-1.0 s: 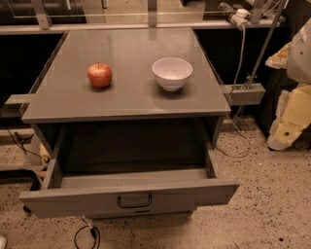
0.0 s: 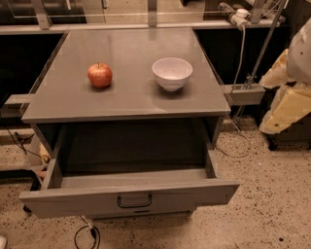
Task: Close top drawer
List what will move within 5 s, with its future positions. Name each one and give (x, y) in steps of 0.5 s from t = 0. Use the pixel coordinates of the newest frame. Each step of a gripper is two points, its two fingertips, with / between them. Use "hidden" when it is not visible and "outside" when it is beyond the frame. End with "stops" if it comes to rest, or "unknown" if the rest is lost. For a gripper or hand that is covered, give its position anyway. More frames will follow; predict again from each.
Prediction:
robot gripper with yellow fingers: (261, 83)/(263, 129) (261, 92)/(264, 118) (262, 101)/(264, 106) (265, 140)/(267, 145) (268, 178)/(270, 184) (262, 205)/(264, 211) (238, 209)/(241, 214) (220, 211)/(223, 216) (211, 209)/(214, 213) (205, 208)/(207, 213) (199, 202)/(201, 205)

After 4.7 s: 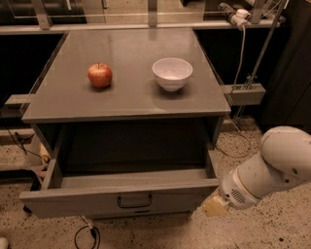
gray top drawer: (131, 168) (131, 164) (130, 160) (130, 156) (130, 153) (130, 150) (130, 150) (130, 148) (130, 146) stops
robot gripper with yellow fingers: (201, 206)/(203, 210) (198, 200)/(199, 203) (194, 190)/(196, 194) (191, 179)/(193, 182) (191, 168)/(193, 171) (190, 158)/(192, 161) (189, 157)/(190, 160) (186, 156)/(188, 159) (183, 152)/(184, 155) (180, 145)/(181, 148) (183, 146)/(185, 149)

